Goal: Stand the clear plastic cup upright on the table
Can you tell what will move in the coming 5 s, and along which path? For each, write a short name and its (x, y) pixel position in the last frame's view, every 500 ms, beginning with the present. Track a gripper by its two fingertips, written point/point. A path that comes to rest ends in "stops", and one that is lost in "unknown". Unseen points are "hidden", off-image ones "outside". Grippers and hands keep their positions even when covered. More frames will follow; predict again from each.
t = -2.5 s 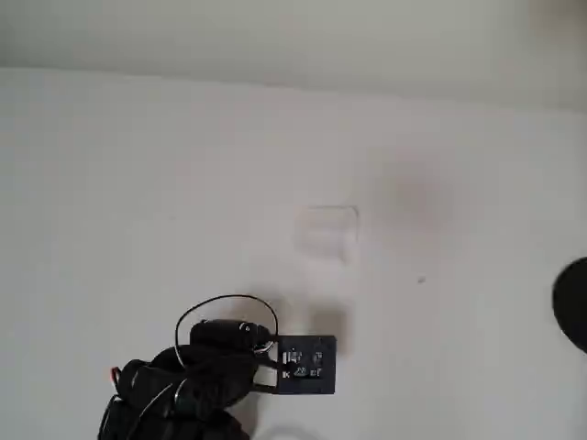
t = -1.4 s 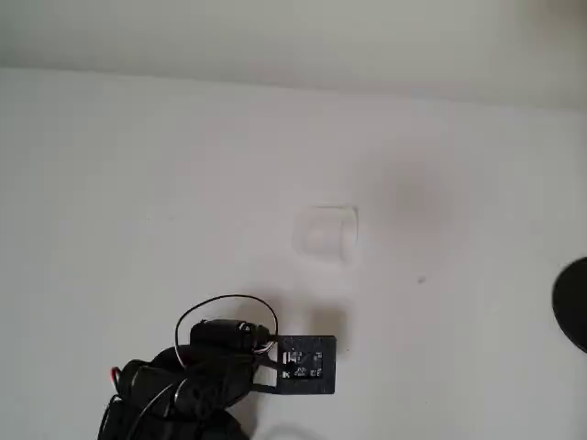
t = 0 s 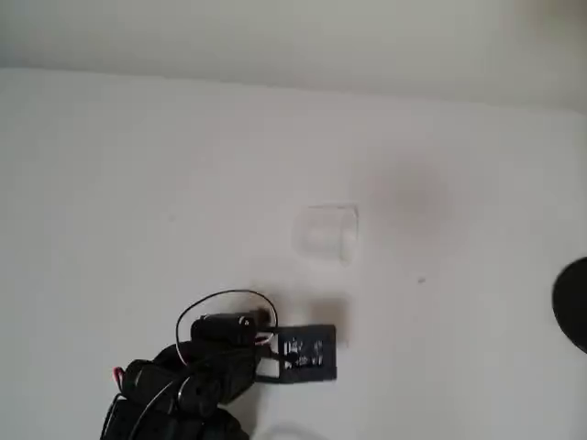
clear plastic cup: (326, 233) (326, 233) (326, 233) (326, 233) (312, 200) (298, 167) (290, 199) (297, 232) (311, 241) (315, 248) (314, 251)
black robot gripper: (263, 315)/(264, 342) (251, 211)/(266, 293) (326, 183)/(316, 275) (336, 196)/(325, 268) (304, 168)/(324, 229) (272, 140)/(323, 190) (258, 186)/(320, 218) (266, 226)/(328, 245) (279, 235)/(341, 250) (268, 246)/(344, 254) (240, 255)/(340, 254)

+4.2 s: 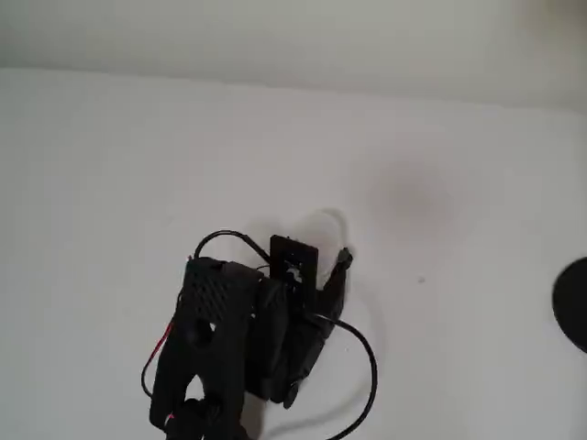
black robot gripper: (284, 241)/(346, 254) (257, 250)/(342, 254) (229, 259)/(338, 254) (222, 236)/(342, 254) (223, 215)/(339, 276) (262, 272)/(311, 328) (297, 338)/(297, 356) (304, 349)/(300, 359) stops

